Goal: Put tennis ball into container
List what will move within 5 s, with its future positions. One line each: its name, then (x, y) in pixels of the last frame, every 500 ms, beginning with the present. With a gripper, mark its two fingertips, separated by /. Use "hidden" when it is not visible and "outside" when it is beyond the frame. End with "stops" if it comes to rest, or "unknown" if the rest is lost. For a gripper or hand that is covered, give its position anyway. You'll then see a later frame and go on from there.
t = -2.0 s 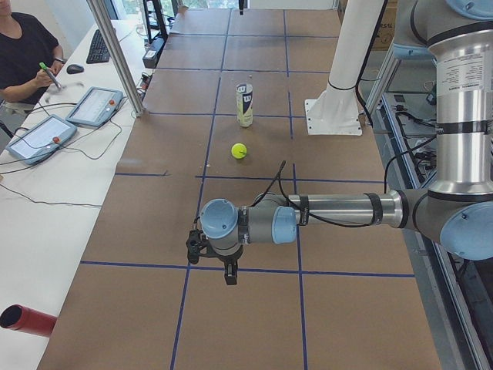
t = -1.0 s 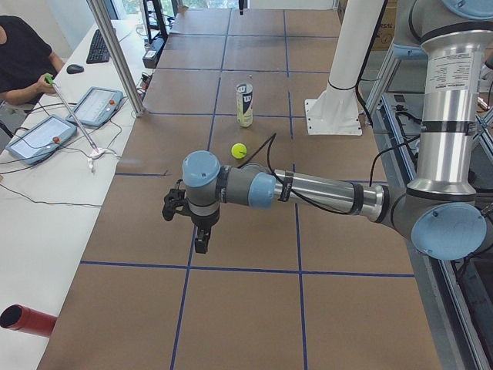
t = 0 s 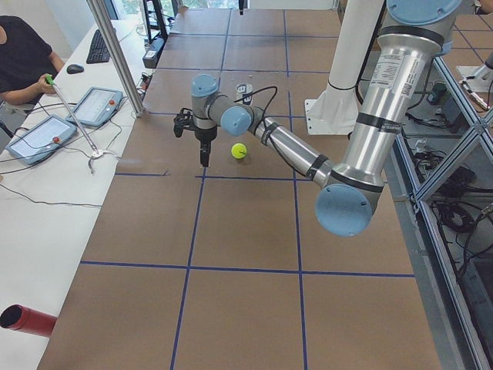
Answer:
yellow tennis ball: (239, 151) (239, 151) (239, 151) (239, 151) (239, 151) (239, 151) (239, 151) (242, 136) (245, 117) (249, 100) (247, 93)
robot's left gripper: (207, 166)/(209, 148) (220, 160)/(220, 145) (230, 152)/(229, 137) (233, 156)/(233, 141) (238, 157)/(238, 142) (239, 158)/(240, 144) (240, 159)/(240, 144) (241, 155)/(241, 145) (243, 134)/(243, 124) (253, 99)/(251, 90) (249, 89)/(247, 79)

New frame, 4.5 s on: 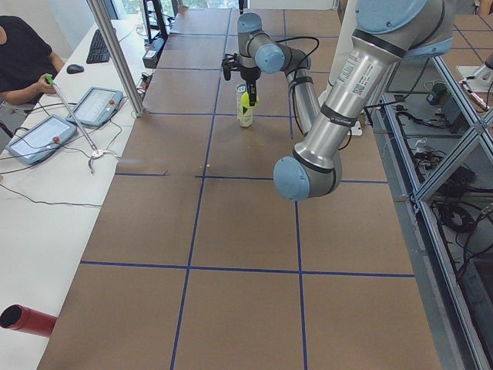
yellow tennis ball: (249, 100) (247, 93) (245, 87) (243, 80) (243, 85) (244, 91) stops
robot's left gripper: (253, 101)/(251, 91) (249, 89)/(247, 79) (247, 86)/(246, 76) (245, 87)/(244, 75) (245, 87)/(243, 71) (234, 91)/(231, 75) (212, 128)/(213, 110) (201, 201)/(209, 180) (199, 270)/(208, 243) (198, 274)/(203, 246) (208, 265)/(211, 238)

